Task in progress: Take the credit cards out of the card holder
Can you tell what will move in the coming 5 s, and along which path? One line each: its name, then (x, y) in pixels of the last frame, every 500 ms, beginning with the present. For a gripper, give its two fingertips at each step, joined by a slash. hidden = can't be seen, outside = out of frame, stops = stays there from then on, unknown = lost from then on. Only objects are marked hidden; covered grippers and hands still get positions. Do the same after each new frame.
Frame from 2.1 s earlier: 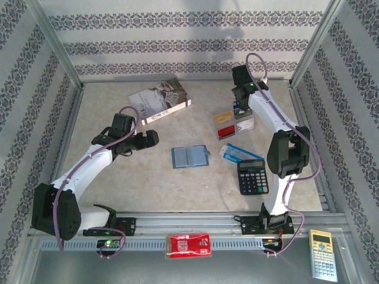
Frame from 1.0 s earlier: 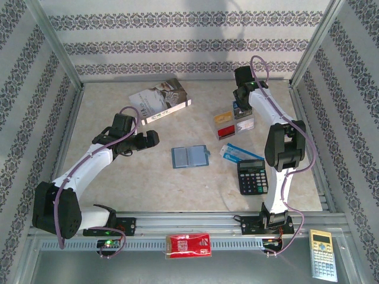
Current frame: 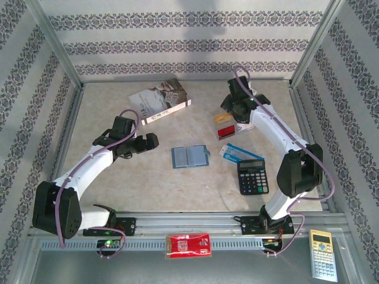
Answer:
robot's left gripper: (137, 149)/(156, 143) (136, 154)/(153, 147) (134, 154)/(151, 146) (137, 156)/(153, 148) (149, 156)/(159, 150) (173, 156)/(176, 155) (176, 158)/(177, 157) (175, 158)/(176, 158) (175, 158)/(176, 158) (168, 154)/(171, 152) (154, 155)/(159, 152)
robot's right gripper: (228, 105)/(237, 112) (191, 143)/(206, 143) (178, 159)/(191, 156) (179, 161)/(191, 158) (184, 159)/(191, 158) (186, 159)/(191, 158) (186, 158)/(191, 158) (194, 154)/(201, 154) (200, 146)/(207, 146) (184, 155)/(190, 154) (176, 162)/(184, 159)

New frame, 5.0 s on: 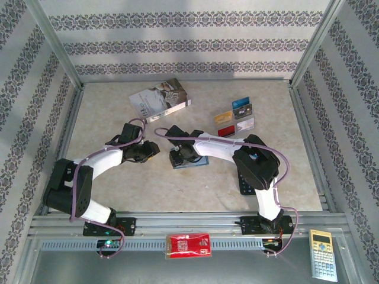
black credit card: (181, 157) (181, 157) (185, 155) (187, 153) (187, 153) (187, 153) (182, 157) (178, 160) stops
robot's left gripper: (154, 155)/(159, 152) (154, 155)/(158, 152) (159, 156)/(162, 154) (167, 155)/(171, 153) (177, 150)/(180, 149) (178, 152)/(180, 151) (174, 155)/(176, 155) (170, 156)/(172, 155) (170, 160)/(172, 160) stops
robot's right gripper: (176, 162)/(184, 159) (179, 161)/(184, 159) (188, 157)/(191, 156) (206, 152)/(212, 152) (200, 146)/(204, 147) (193, 152)/(195, 153) (189, 156)/(191, 157) (186, 157)/(188, 158) stops

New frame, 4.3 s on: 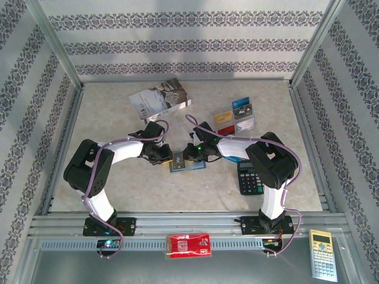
black credit card: (178, 160) (178, 160) (178, 160) (179, 160) (181, 159) (182, 158) (182, 158) (183, 157) (188, 149) (206, 137) (236, 120)
robot's left gripper: (170, 161)/(172, 160) (170, 161)/(171, 160) (170, 161)/(171, 160) (169, 160)/(171, 159) (169, 155)/(172, 154) (175, 159)/(175, 159) (175, 159)/(175, 159) (175, 158)/(175, 158) (168, 152)/(172, 150) (144, 146)/(158, 140) (133, 145)/(152, 139)
robot's right gripper: (184, 158)/(186, 159) (183, 158)/(185, 158) (183, 158)/(184, 159) (187, 157)/(187, 157) (189, 156)/(189, 156) (184, 154)/(187, 156) (184, 156)/(185, 156) (185, 155)/(185, 155) (190, 147)/(190, 147) (206, 136)/(206, 136) (243, 121)/(243, 121)

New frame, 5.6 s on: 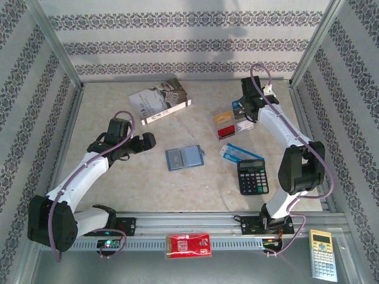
robot's right gripper: (251, 106)/(251, 106) (249, 106)/(249, 106) (247, 109)/(247, 109) (244, 111)/(244, 111) (241, 105)/(243, 109) (239, 102)/(241, 106) (245, 106)/(250, 116) (238, 103)/(243, 110) (234, 98)/(239, 106) (222, 103)/(232, 110) (183, 143)/(196, 141)

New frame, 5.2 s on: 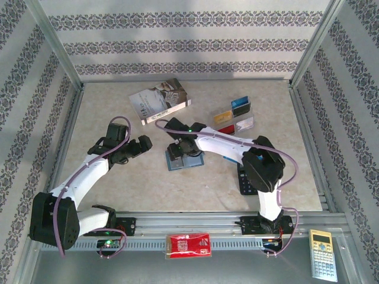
robot's left gripper: (131, 153)/(149, 145) (132, 154)/(149, 145) (133, 154)/(150, 145) (140, 155)/(154, 147) (163, 157)/(168, 154) (172, 158)/(173, 157) (171, 158)/(172, 158) (173, 157)/(174, 156) (183, 153)/(185, 152) (185, 150)/(189, 147) (169, 152)/(172, 151)
robot's right gripper: (175, 155)/(187, 152) (175, 164)/(186, 160) (176, 163)/(186, 160) (180, 161)/(187, 160) (182, 160)/(187, 160) (182, 160)/(188, 159) (198, 154)/(205, 154) (199, 144)/(207, 145) (205, 146)/(211, 148) (201, 146)/(208, 148) (182, 154)/(186, 155)

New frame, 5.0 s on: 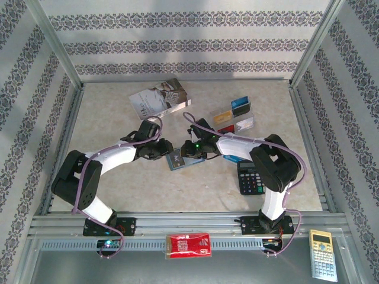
black credit card: (176, 159) (177, 158) (178, 157) (179, 157) (181, 156) (182, 156) (180, 156) (188, 149) (196, 141) (213, 130) (230, 119)
robot's left gripper: (169, 152)/(172, 150) (170, 158)/(171, 158) (171, 159)/(171, 158) (171, 159)/(171, 158) (169, 158)/(172, 157) (172, 155)/(174, 154) (173, 158)/(174, 157) (173, 157)/(174, 157) (173, 157)/(175, 156) (162, 140)/(168, 138) (134, 151)/(150, 145)
robot's right gripper: (183, 154)/(186, 155) (181, 155)/(184, 156) (182, 155)/(184, 155) (182, 154)/(182, 154) (186, 153)/(187, 153) (187, 153)/(187, 153) (182, 153)/(184, 154) (182, 155)/(182, 155) (197, 141)/(197, 141) (232, 123)/(232, 123) (254, 125)/(255, 125)

